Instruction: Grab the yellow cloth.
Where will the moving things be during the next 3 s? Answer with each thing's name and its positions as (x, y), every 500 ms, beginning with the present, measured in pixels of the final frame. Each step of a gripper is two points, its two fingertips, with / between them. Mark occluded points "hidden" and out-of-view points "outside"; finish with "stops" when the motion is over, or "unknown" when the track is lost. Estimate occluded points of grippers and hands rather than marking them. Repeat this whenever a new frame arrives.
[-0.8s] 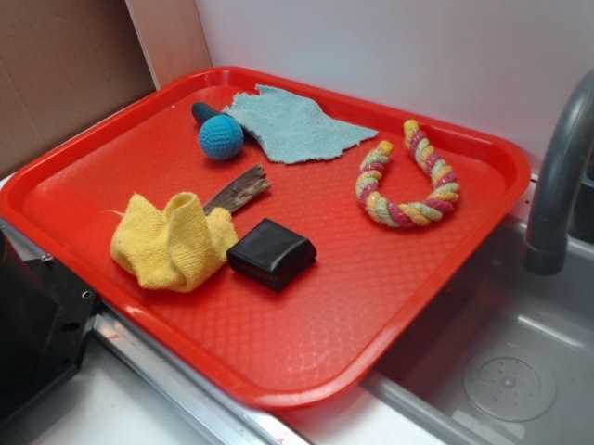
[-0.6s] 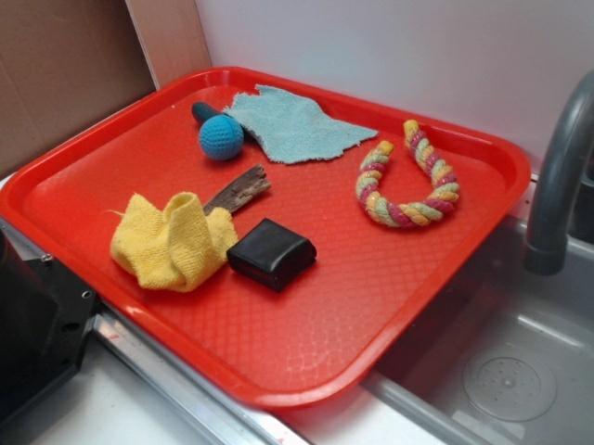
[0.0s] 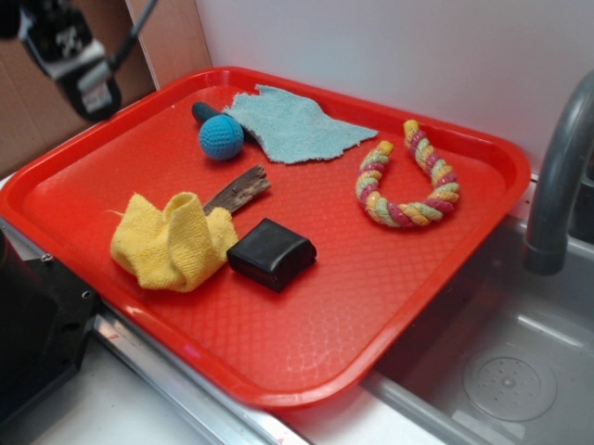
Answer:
yellow cloth: (173, 243) (173, 243) (175, 244) (161, 230) (82, 146) (64, 64) (54, 15)
black robot gripper: (101, 115)/(6, 33) (152, 235)/(74, 171) (203, 286)/(141, 231) (189, 266)/(165, 242) (109, 117)/(94, 108) outside outside

